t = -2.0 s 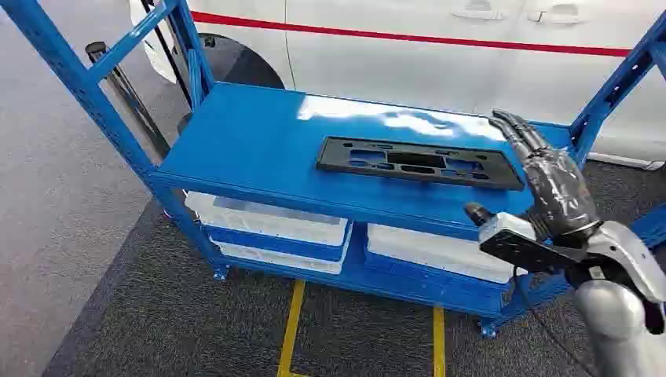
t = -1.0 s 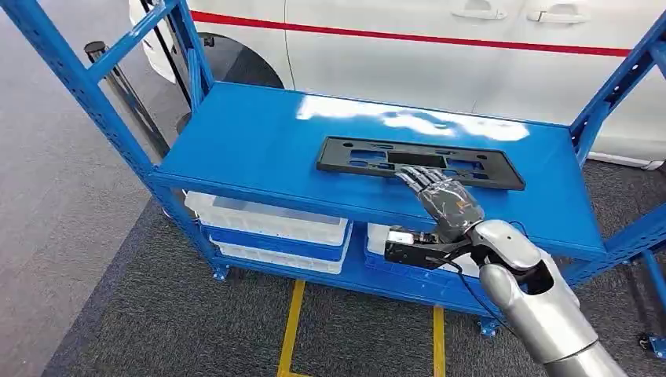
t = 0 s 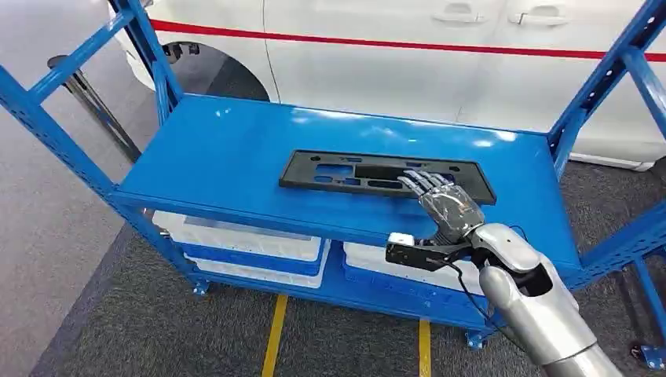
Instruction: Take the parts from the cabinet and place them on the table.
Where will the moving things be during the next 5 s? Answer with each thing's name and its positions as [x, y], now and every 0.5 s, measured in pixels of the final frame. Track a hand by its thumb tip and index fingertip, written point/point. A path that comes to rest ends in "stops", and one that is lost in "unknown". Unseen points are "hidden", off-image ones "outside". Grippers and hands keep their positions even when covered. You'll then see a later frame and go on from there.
black license plate holder: [387, 177] [398, 193] [389, 192] [393, 193] [401, 200] [406, 207] [402, 213] [387, 204] [366, 187] [345, 180] [328, 210]
right robot hand: [412, 237]/[399, 178] [412, 240]/[395, 181] [403, 233]/[385, 196] [396, 225]/[382, 186] [429, 227]/[426, 204] [442, 232]/[443, 214] [439, 235]/[439, 216] [441, 225]/[437, 200] [448, 209]/[439, 172] [449, 199]/[435, 155] [429, 214]/[413, 175]

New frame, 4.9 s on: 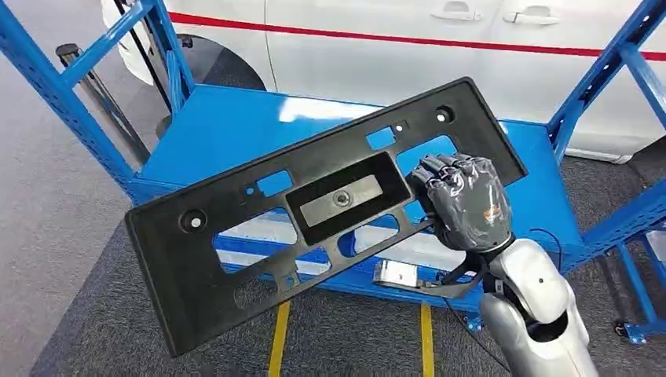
black license plate holder: [328, 209] [329, 215] [327, 217] [327, 199] [326, 191] [326, 183] [325, 169] [335, 156] [346, 144] [314, 158] [283, 171]
right robot hand: [429, 213]/[413, 174] [428, 215]/[411, 177] [425, 216]/[406, 178] [424, 200]/[406, 162] [422, 194]/[404, 156] [421, 186]/[403, 147] [420, 174]/[402, 136] [428, 165]/[411, 126] [436, 155]/[420, 117] [407, 163]/[390, 125] [378, 170]/[361, 133]

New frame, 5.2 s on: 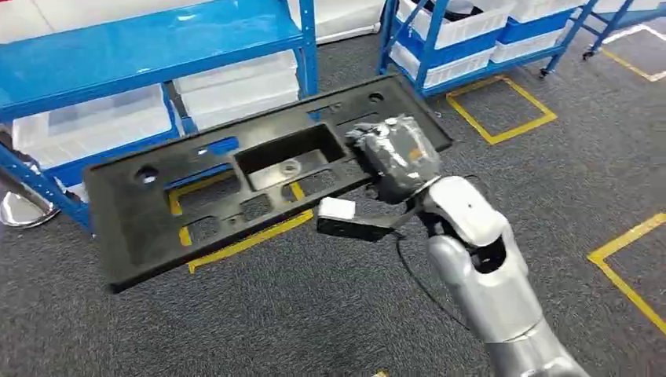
black license plate holder: [271, 177] [166, 240] [172, 246] [179, 243] [231, 224] [350, 182] [360, 184] [382, 171] [399, 163] [416, 150] [503, 141]
right robot hand: [366, 173]/[349, 136] [279, 212]/[254, 179] [281, 218]/[256, 186] [286, 216]/[261, 184] [325, 203]/[303, 172] [418, 188]/[401, 155] [425, 192]/[409, 160] [444, 185]/[427, 154] [457, 180]/[442, 148] [469, 171]/[457, 139] [552, 170]/[542, 139]

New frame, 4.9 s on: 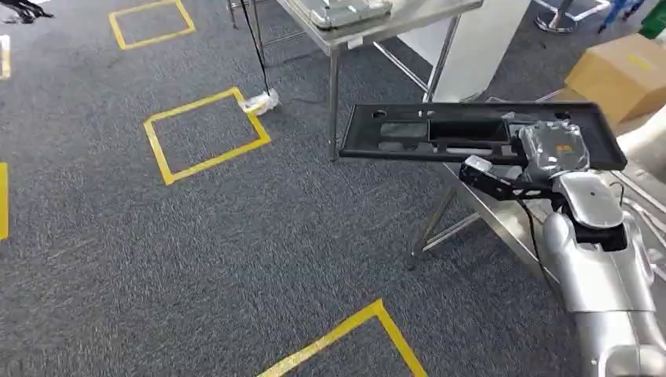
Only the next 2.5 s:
black license plate holder: [480, 134] [596, 166] [622, 209] [588, 195] [555, 175] [487, 146]
right robot hand: [526, 161]/[514, 130] [657, 203]/[651, 173] outside [581, 234]/[588, 216] [553, 216]/[557, 197] [492, 165]/[510, 104]

